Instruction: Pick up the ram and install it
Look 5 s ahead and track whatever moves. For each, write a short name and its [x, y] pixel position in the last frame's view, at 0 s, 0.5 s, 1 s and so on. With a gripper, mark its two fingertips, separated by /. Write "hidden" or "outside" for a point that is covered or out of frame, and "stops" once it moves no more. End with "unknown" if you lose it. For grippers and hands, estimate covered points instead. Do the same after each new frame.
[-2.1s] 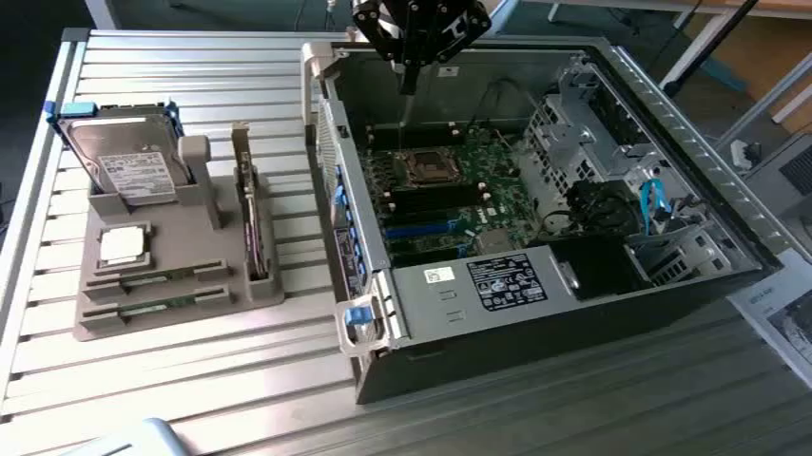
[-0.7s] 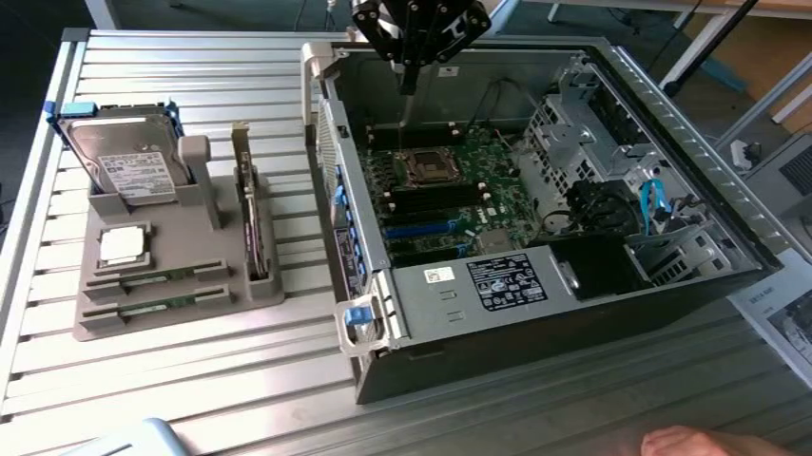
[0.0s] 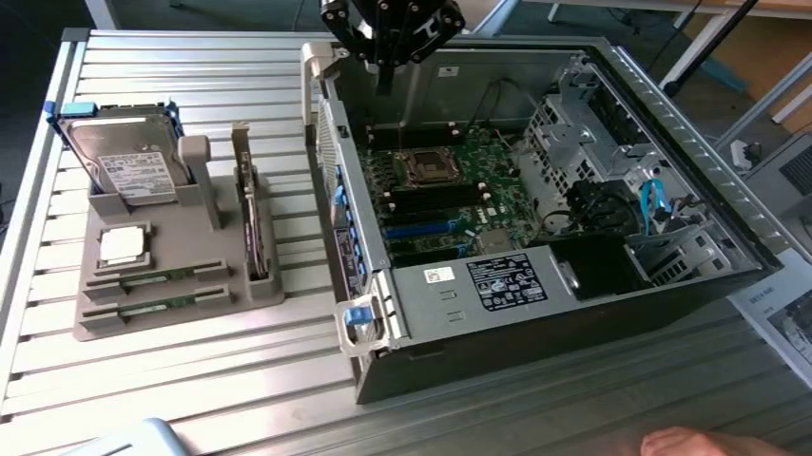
black robot gripper: [381, 95]/[387, 95] [366, 96]/[372, 96] [348, 97]/[354, 97] [325, 97]/[332, 97] [302, 98]/[310, 98] [280, 99]/[287, 99] [255, 100]/[263, 100] [229, 101]/[237, 101] [199, 102]/[208, 102] [166, 104]/[175, 104] [146, 104]/[155, 104]

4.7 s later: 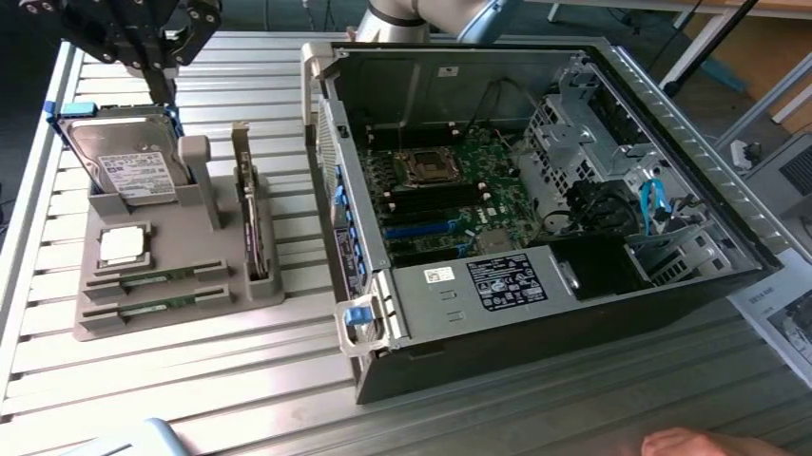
black robot gripper: [160, 104]/[169, 104] [136, 105]/[145, 104] [124, 105]/[133, 104] [119, 105]/[128, 104] [118, 110]/[128, 109] [118, 114]/[127, 113] [117, 119]/[127, 118] [115, 128]/[125, 126] [114, 136]/[124, 135] [112, 145]/[123, 144] [111, 154]/[121, 152]

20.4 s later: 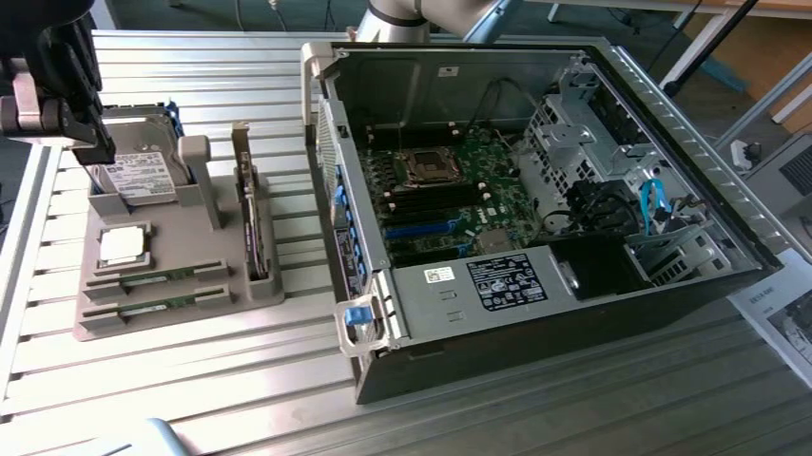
black robot gripper: [96, 163]/[98, 157] [96, 166]/[98, 160] [96, 170]/[97, 164] [95, 174]/[96, 167] [95, 174]/[96, 168] [95, 177]/[96, 168] [94, 180]/[96, 167] [98, 191]/[101, 177] [102, 202]/[105, 187] [107, 212]/[109, 196] [111, 223]/[113, 206]

